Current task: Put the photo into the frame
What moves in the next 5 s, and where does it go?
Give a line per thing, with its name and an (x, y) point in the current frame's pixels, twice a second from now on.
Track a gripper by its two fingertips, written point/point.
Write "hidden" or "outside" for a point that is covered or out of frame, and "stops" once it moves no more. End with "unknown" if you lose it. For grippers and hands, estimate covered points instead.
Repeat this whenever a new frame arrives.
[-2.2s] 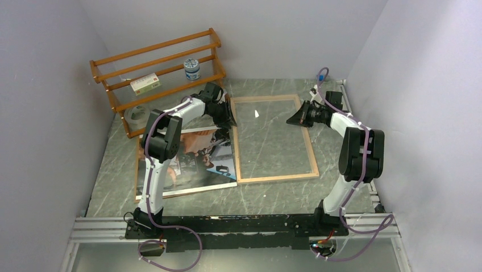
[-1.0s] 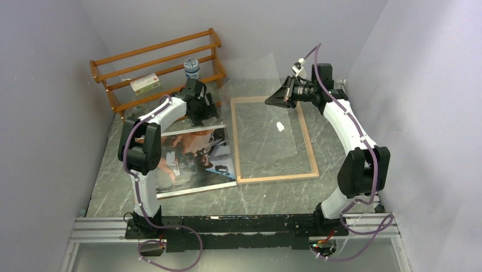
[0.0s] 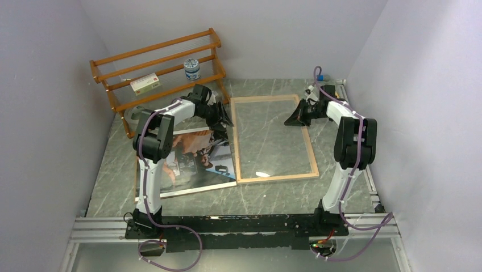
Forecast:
robot's right gripper: (285, 123)/(286, 124) (289, 126)/(289, 126) (286, 127)/(287, 127) (286, 125)/(286, 125) (285, 121)/(285, 121) (286, 125)/(286, 125) (283, 121)/(292, 129) (296, 121)/(310, 129) (298, 120)/(308, 126) (291, 120)/(301, 125) (288, 114)/(297, 119)

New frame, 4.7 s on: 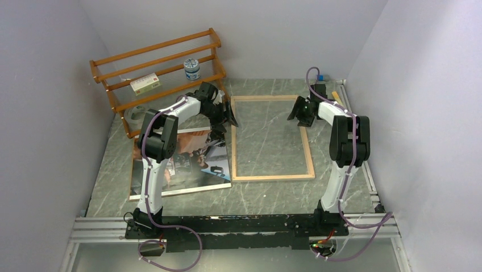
robot's left gripper: (226, 131)/(237, 126) (226, 131)/(238, 126) (225, 132)/(237, 126) (218, 124)/(232, 119) (193, 133)/(205, 130) (174, 163)/(185, 157) (175, 165)/(186, 159) stops
robot's right gripper: (289, 119)/(298, 124) (288, 105)/(298, 109) (286, 101)/(294, 105) (287, 83)/(297, 88) (255, 118)/(265, 122) (214, 136)/(225, 137) (214, 137)/(226, 137) (217, 139)/(224, 139) (215, 139)/(216, 139) (214, 138)/(219, 138) (211, 138)/(216, 138)

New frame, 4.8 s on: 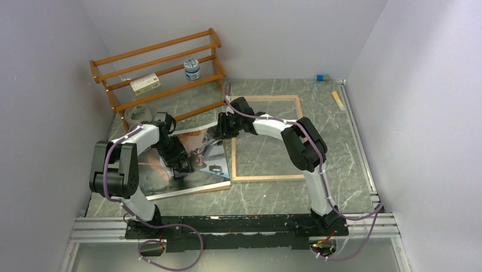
photo print: (179, 160) (192, 154) (205, 149) (216, 147) (221, 154) (222, 159) (226, 156) (222, 141) (224, 122) (255, 114) (266, 124)
robot's left gripper: (178, 167)/(187, 161) (178, 166)/(188, 160) (166, 132)/(182, 121) (171, 123)/(186, 106) (190, 130)/(197, 108) (200, 135)/(202, 116) (203, 133)/(203, 126) (202, 121)/(202, 121) (206, 98)/(206, 98) (254, 96)/(254, 96) (252, 107)/(252, 107)
robot's right gripper: (214, 137)/(219, 138) (212, 141)/(213, 141) (222, 121)/(222, 121) (238, 129)/(238, 128) (240, 137)/(240, 137) (242, 139)/(242, 139) (244, 136)/(244, 136) (245, 148)/(255, 128) (251, 122)/(267, 104) (307, 91)/(324, 101) (316, 104)/(331, 116)

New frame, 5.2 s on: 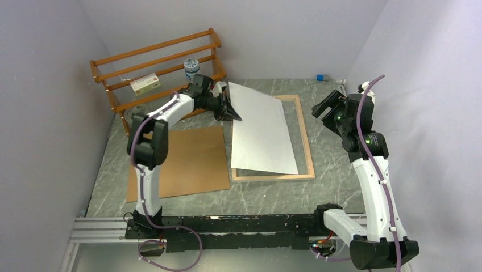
photo print: (262, 132) (269, 134) stops
robot's left gripper: (241, 120)/(241, 120) (244, 126)/(244, 126) (246, 134)/(248, 132) (237, 136)/(250, 128) (221, 130)/(237, 124) (150, 143)/(169, 134) (119, 162)/(133, 147) (124, 165)/(134, 149) (127, 166)/(135, 149) stops
robot's right gripper: (315, 107)/(330, 119) (313, 114)/(327, 126) (312, 117)/(326, 129) (311, 119)/(325, 131) (306, 120)/(319, 131) (249, 130)/(261, 136) (207, 136)/(221, 139) (210, 142)/(224, 144) (214, 141)/(228, 144) (210, 145)/(223, 148) (209, 140)/(221, 145)

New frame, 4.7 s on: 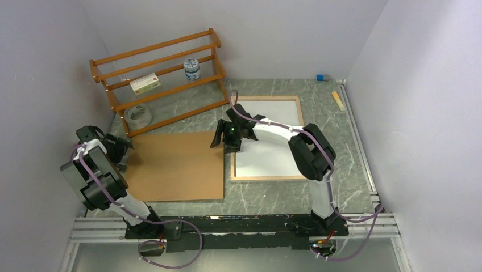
brown backing board: (175, 167) (182, 162) (196, 165) (210, 168) (213, 169) (213, 169) (213, 169) (213, 169) (212, 165) (207, 152) (212, 142)
robot's left gripper: (126, 166)/(134, 149) (135, 168)/(142, 151) (160, 171)/(169, 156) (159, 167)/(169, 152) (155, 161)/(166, 148) (157, 164)/(168, 151) (159, 164)/(169, 152) (160, 163)/(170, 151) (147, 139)/(158, 125) (135, 121)/(147, 107) (125, 113)/(138, 98)
robot's right gripper: (210, 147)/(222, 152) (215, 135)/(227, 141) (244, 138)/(257, 144) (248, 142)/(267, 139) (225, 197)/(230, 177) (236, 206)/(236, 188) (228, 201)/(228, 187) (229, 197)/(229, 196) (229, 188)/(229, 188) (218, 168)/(218, 168) (220, 143)/(220, 142)

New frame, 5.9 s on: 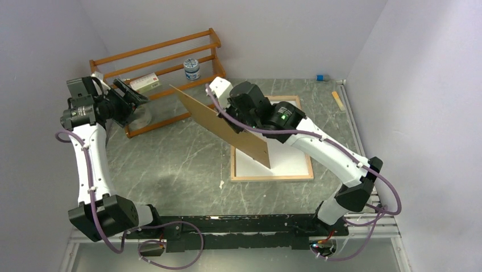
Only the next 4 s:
brown backing board: (224, 126) (224, 136) (222, 142) (228, 143) (233, 138) (233, 129) (227, 115) (224, 108) (226, 105)
robot's left gripper: (138, 114)/(149, 99) (171, 151)/(176, 136) (191, 172)/(195, 157) (202, 166)/(204, 152) (202, 149)/(202, 147) (197, 126)/(197, 125) (196, 117)/(195, 113) (197, 107)/(197, 105) (196, 109)/(196, 107)
robot's right gripper: (227, 119)/(227, 118) (229, 110)/(229, 109) (240, 115)/(241, 115) (247, 121)/(248, 121) (262, 122)/(263, 123) (262, 126)/(265, 129) (259, 116)/(259, 116) (259, 110)/(259, 110) (266, 111)/(266, 111)

